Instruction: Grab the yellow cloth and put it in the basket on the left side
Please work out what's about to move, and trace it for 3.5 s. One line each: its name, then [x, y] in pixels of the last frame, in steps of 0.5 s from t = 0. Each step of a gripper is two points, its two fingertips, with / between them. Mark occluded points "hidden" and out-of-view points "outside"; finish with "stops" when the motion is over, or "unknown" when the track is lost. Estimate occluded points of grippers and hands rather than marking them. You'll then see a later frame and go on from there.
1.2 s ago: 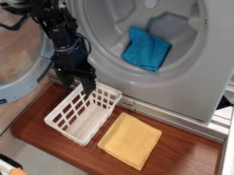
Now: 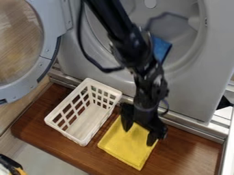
yellow cloth: [130, 141] [130, 141] [129, 140] [139, 133] [133, 113] [97, 89] [89, 97] [95, 109]
black robot gripper: [127, 131]/[150, 145] [125, 139]/[147, 152] [126, 141]/[140, 149] [134, 132]/[142, 137] [125, 110]/[131, 115] [88, 87]/[94, 92] [81, 92]/[89, 99] [84, 101]/[99, 112]

